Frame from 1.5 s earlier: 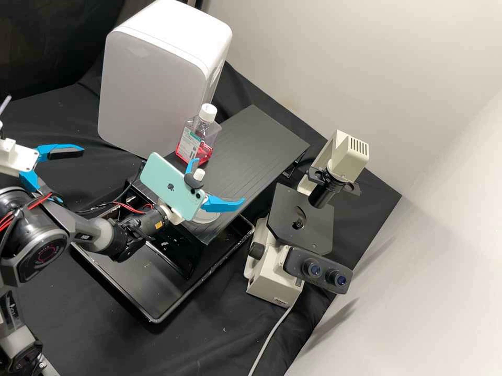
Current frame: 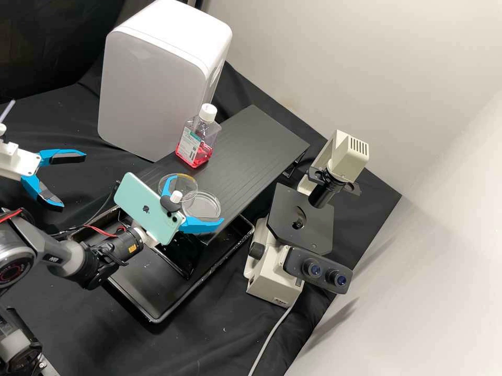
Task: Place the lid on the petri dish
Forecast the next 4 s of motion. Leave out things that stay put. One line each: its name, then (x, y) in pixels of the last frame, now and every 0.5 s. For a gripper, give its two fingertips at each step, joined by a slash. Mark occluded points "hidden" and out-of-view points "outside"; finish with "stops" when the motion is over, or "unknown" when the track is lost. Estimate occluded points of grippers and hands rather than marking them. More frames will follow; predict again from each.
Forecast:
clear petri dish lid: (177, 189) (177, 189) (179, 188) (181, 186) (183, 185) (187, 186) (192, 190) (194, 193) (196, 190)
robot's left gripper: (55, 202)/(79, 155) (58, 201)/(80, 155) (59, 200)/(80, 154) (60, 201)/(81, 154) (61, 200)/(81, 154) (63, 197)/(81, 151) (68, 193)/(83, 148) stops
robot's right gripper: (220, 221)/(175, 180) (217, 226)/(173, 184) (219, 233)/(176, 189) (216, 222)/(186, 191) (216, 223)/(187, 191) (217, 223)/(189, 190) (219, 223)/(190, 190) (217, 226)/(177, 180) (218, 223)/(176, 180)

